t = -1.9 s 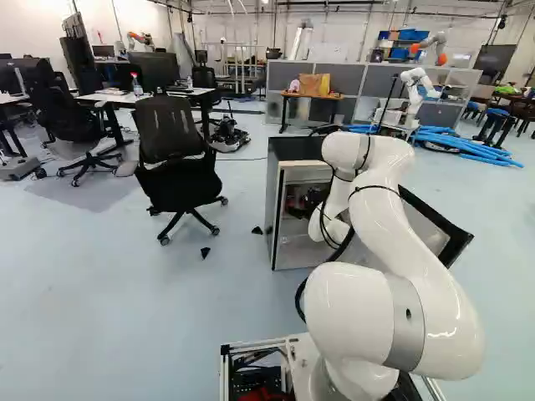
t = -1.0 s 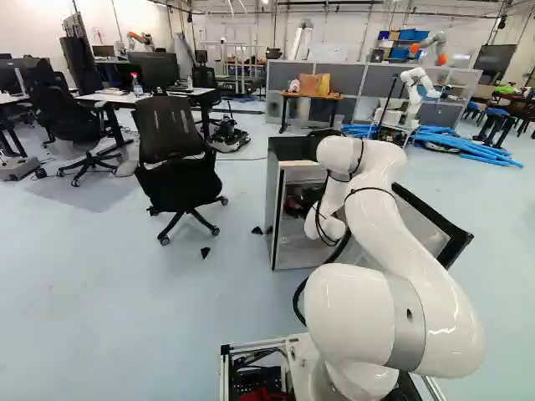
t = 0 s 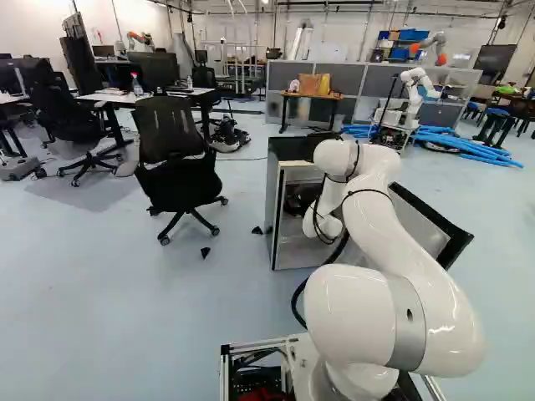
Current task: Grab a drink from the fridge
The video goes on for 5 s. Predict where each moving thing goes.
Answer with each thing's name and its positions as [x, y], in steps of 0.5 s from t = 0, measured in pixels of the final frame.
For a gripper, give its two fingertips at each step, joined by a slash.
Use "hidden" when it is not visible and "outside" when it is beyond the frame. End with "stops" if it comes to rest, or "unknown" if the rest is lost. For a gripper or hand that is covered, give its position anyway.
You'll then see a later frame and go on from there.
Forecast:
red soda can: [291, 203] [291, 203] [293, 203] [295, 204] [300, 205] [305, 206] [313, 206] [323, 206] [331, 201] [333, 196] [335, 190]
robot's right gripper: [280, 204]/[293, 200] [283, 203]/[290, 200] [283, 204]/[290, 201] [286, 205]/[293, 203] [292, 203]/[299, 202] [297, 203]/[305, 202] [306, 203]/[316, 202] [317, 202]/[328, 203] [326, 199]/[337, 200] [327, 192]/[339, 193] [328, 185]/[340, 186]

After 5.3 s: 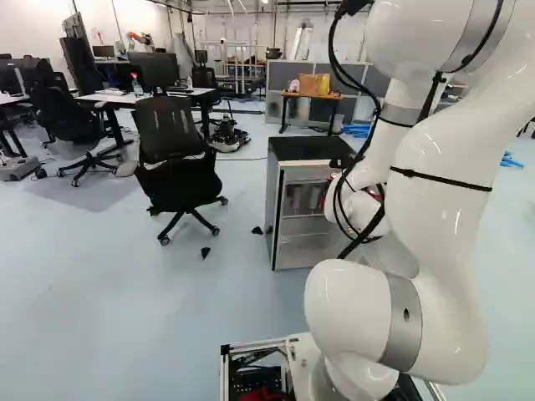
robot's right gripper: [328, 181]/[340, 181] [328, 175]/[340, 176] [328, 171]/[339, 171] [327, 166]/[339, 166] [326, 162]/[338, 162] [326, 158]/[337, 157] [325, 154]/[337, 153] [325, 149]/[336, 149] [324, 145]/[335, 144] stops

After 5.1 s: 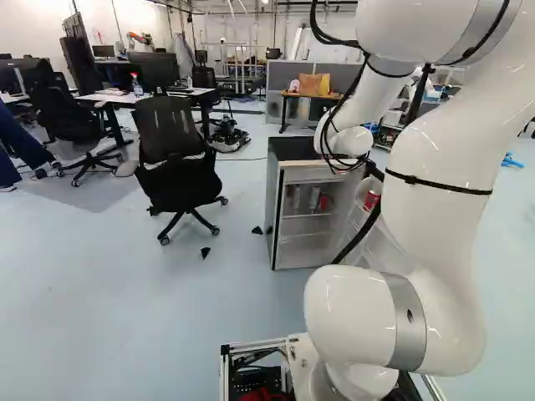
robot's right gripper: [320, 144]/[331, 144] [317, 142]/[328, 142] [315, 141]/[325, 141] [312, 139]/[322, 140] [311, 138]/[320, 139] [307, 138]/[324, 140] [303, 138]/[331, 141] [304, 142]/[333, 145] [309, 147]/[339, 150] [320, 152]/[352, 157] [332, 155]/[365, 161]

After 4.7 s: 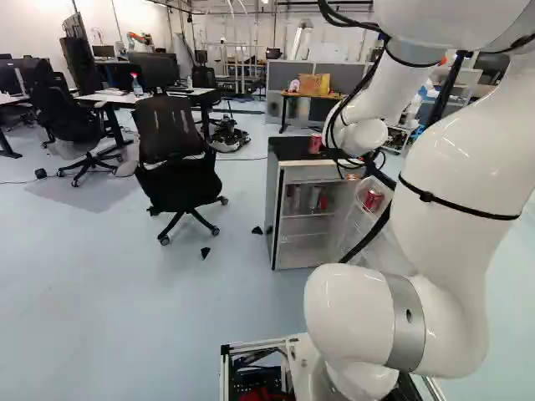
robot's right gripper: [325, 154]/[357, 159] [337, 156]/[370, 163] [349, 157]/[383, 169] [360, 157]/[393, 175] [368, 162]/[399, 185] [381, 163]/[411, 186] [389, 165]/[419, 189] [398, 167]/[428, 192] [409, 169]/[439, 195] [407, 177]/[436, 202] [404, 185]/[431, 210]

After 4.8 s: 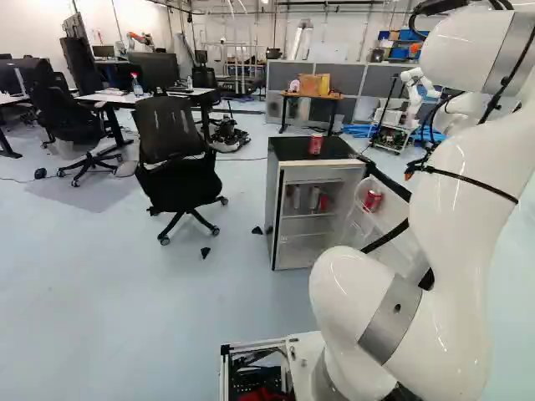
black mini fridge door: [400, 239] [400, 239] [399, 239] [397, 240] [394, 242] [384, 244] [376, 245] [365, 246] [354, 245] [345, 243] [338, 241]
robot's right gripper: [405, 181]/[433, 207] [402, 189]/[429, 214] [401, 189]/[429, 215] [399, 190]/[426, 215] [395, 190]/[423, 215] [392, 190]/[419, 215] [388, 191]/[415, 216] [383, 192]/[411, 217] [378, 193]/[406, 219] [370, 195]/[399, 221] [361, 197]/[391, 223]

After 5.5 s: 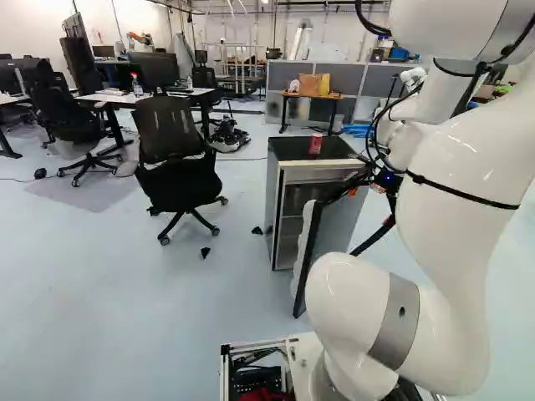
black mini fridge door: [330, 239] [327, 236] [325, 234] [323, 232] [322, 230] [322, 228] [322, 226] [321, 224] stops
robot's right gripper: [350, 198]/[380, 223] [339, 199]/[369, 224] [327, 199]/[357, 222] [319, 198]/[350, 218] [315, 196]/[347, 215] [313, 194]/[344, 211] [310, 192]/[341, 207] [308, 189]/[339, 203] [306, 187]/[337, 198] [305, 184]/[335, 194] [306, 183]/[336, 192]

